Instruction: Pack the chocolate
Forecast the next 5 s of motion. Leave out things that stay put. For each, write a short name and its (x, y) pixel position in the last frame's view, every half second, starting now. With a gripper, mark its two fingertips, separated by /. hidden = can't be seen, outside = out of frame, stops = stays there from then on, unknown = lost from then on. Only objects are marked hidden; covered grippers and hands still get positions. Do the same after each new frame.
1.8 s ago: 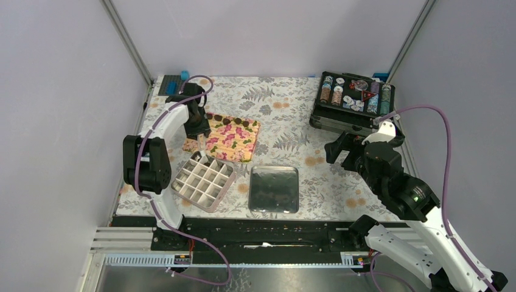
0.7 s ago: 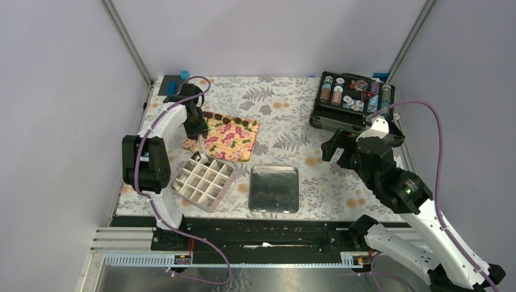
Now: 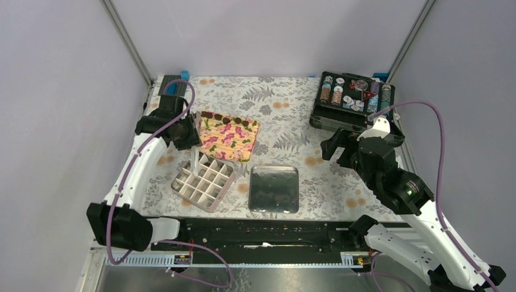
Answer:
white-handled metal tongs: (196, 146) (205, 168) (206, 176) (206, 185) (206, 193) (208, 194) (209, 194) (210, 193) (210, 193) (209, 190) (212, 178)
robot's left gripper: (195, 146)/(201, 144) (204, 169)/(210, 166) (201, 188)/(208, 186) (203, 193)/(210, 191) (206, 193)/(213, 192) (208, 195)/(214, 194) (209, 196)/(216, 195) (210, 193)/(217, 192) (209, 194)/(216, 193) (208, 194)/(217, 193) (211, 176)/(216, 176)

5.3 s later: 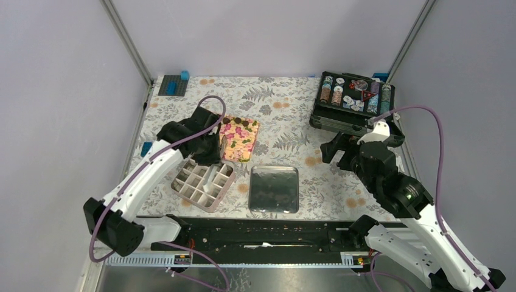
white-handled metal tongs: (215, 164) (224, 153) (232, 145) (238, 143) (240, 142) (239, 140) (227, 146) (205, 169) (192, 182) (192, 183) (191, 178)
robot's left gripper: (215, 164)/(220, 163) (227, 156)/(232, 156) (231, 152)/(240, 151) (236, 145)/(245, 145) (236, 142)/(245, 142) (237, 141)/(244, 141) (225, 145)/(232, 145) (201, 168)/(209, 168) (188, 179)/(196, 178) (186, 185)/(195, 183) (185, 188)/(195, 186)

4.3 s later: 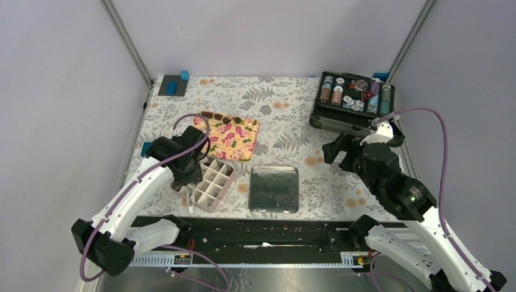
white-handled metal tongs: (192, 185) (191, 179) (191, 174) (192, 154) (195, 138) (199, 137) (201, 137) (201, 135) (201, 132) (201, 130) (197, 136)
robot's left gripper: (187, 183)/(195, 182) (186, 188)/(194, 186) (186, 187)/(195, 185) (190, 157)/(196, 156) (193, 143)/(199, 141) (199, 141)/(205, 139) (200, 136)/(207, 134) (200, 136)/(207, 134) (199, 134)/(206, 132) stops

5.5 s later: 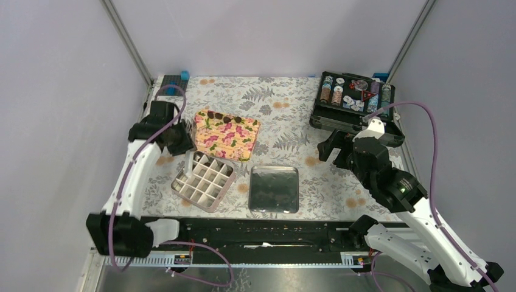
white-handled metal tongs: (190, 148) (188, 175) (190, 186) (192, 187) (193, 186) (191, 182) (199, 146) (206, 141) (209, 141) (210, 138) (210, 136)
robot's left gripper: (189, 151)/(195, 148) (187, 176)/(193, 173) (189, 188)/(195, 185) (192, 191)/(198, 188) (192, 190)/(199, 187) (193, 184)/(195, 183) (199, 149)/(203, 147) (206, 145)/(209, 144) (206, 143)/(214, 141) (207, 139)/(216, 137) (206, 137)/(215, 135)

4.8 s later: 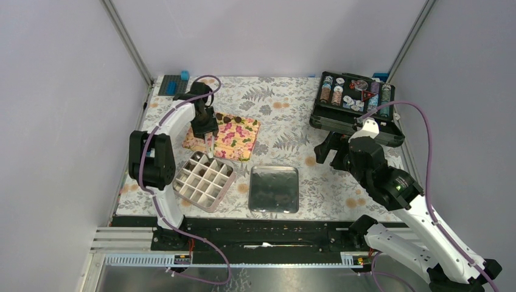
white-handled metal tongs: (210, 136) (210, 135) (208, 136) (201, 147) (198, 176) (196, 196) (197, 197) (198, 195) (201, 185) (206, 166) (214, 147)
robot's left gripper: (205, 138)/(215, 135) (207, 135)/(214, 133) (206, 137)/(213, 135) (198, 151)/(205, 149) (195, 184)/(203, 182) (194, 199)/(202, 197) (196, 199)/(203, 197) (196, 197)/(205, 195) (200, 194)/(202, 194) (206, 162)/(210, 161) (213, 149)/(219, 148)

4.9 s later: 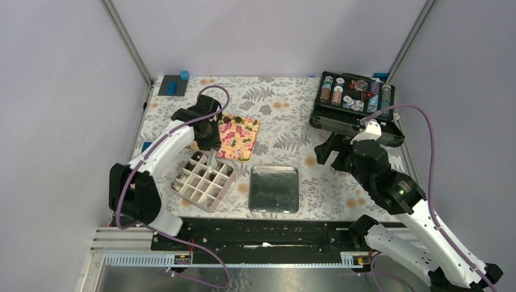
white-handled metal tongs: (214, 148) (218, 144) (221, 140) (225, 137) (224, 136) (216, 147) (207, 170) (199, 196) stops
dark round chocolate: (227, 119) hidden hidden hidden hidden hidden (218, 144) (213, 171) (215, 177) (216, 179) hidden
robot's left gripper: (212, 149)/(218, 148) (216, 145)/(224, 144) (220, 139)/(230, 138) (221, 137)/(230, 136) (221, 137)/(228, 137) (212, 142)/(220, 141) (202, 171)/(211, 171) (197, 196)/(206, 196) (198, 199)/(207, 199) stops
robot's right gripper: (316, 147)/(339, 152) (316, 148)/(340, 152) (316, 148)/(340, 152) (316, 148)/(339, 152) (316, 148)/(339, 152) (315, 148)/(338, 152) (312, 147)/(336, 152) (307, 147)/(330, 151) stops

